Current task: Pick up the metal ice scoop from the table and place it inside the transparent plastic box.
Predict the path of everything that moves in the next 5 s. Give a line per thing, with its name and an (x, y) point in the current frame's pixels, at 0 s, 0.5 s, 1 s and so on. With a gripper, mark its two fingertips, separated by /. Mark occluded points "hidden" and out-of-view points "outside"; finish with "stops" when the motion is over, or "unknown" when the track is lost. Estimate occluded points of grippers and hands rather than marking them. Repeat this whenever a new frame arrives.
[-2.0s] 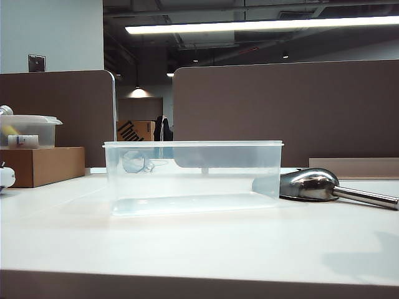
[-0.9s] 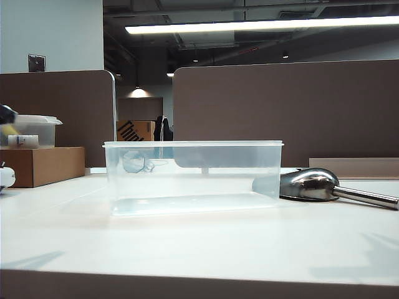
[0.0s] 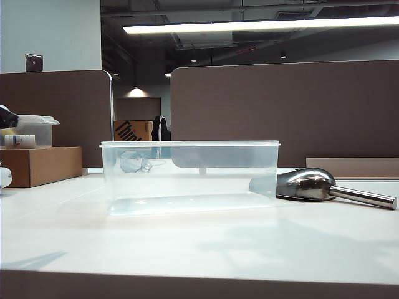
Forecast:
metal ice scoop: (319, 188) (319, 188) (319, 188) (319, 188) (319, 188) (319, 188) (319, 188) (319, 187) (318, 187) (324, 145) (269, 113)
robot's left gripper: (15, 121)/(15, 121) (25, 120)/(25, 120) (26, 120)/(26, 120) (26, 120)/(26, 120) (26, 120)/(26, 120) (26, 121)/(26, 121) (26, 121)/(26, 121) (26, 123)/(26, 123) (26, 123)/(26, 123) (26, 123)/(26, 123) (8, 125)/(8, 125)
robot's right gripper: outside (353, 84)/(391, 98) (354, 147)/(384, 147) (347, 174)/(373, 172) (347, 187)/(370, 183) (347, 200)/(369, 196) (347, 201)/(367, 197) (342, 201)/(350, 199) (342, 201)/(348, 200) (336, 148)/(343, 147) (300, 106)/(306, 106)

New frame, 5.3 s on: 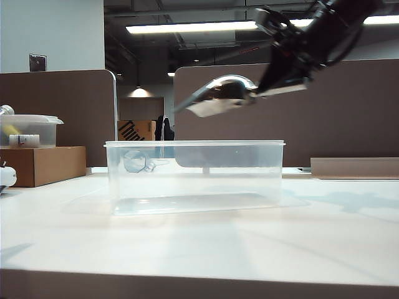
metal ice scoop: (232, 95) (209, 116) (184, 134) (178, 192) stops
robot's right gripper: (256, 91)/(261, 93) (242, 102)/(246, 105) (219, 120)/(223, 123) (212, 117)/(223, 121) (246, 23)/(248, 24) outside outside outside outside outside outside

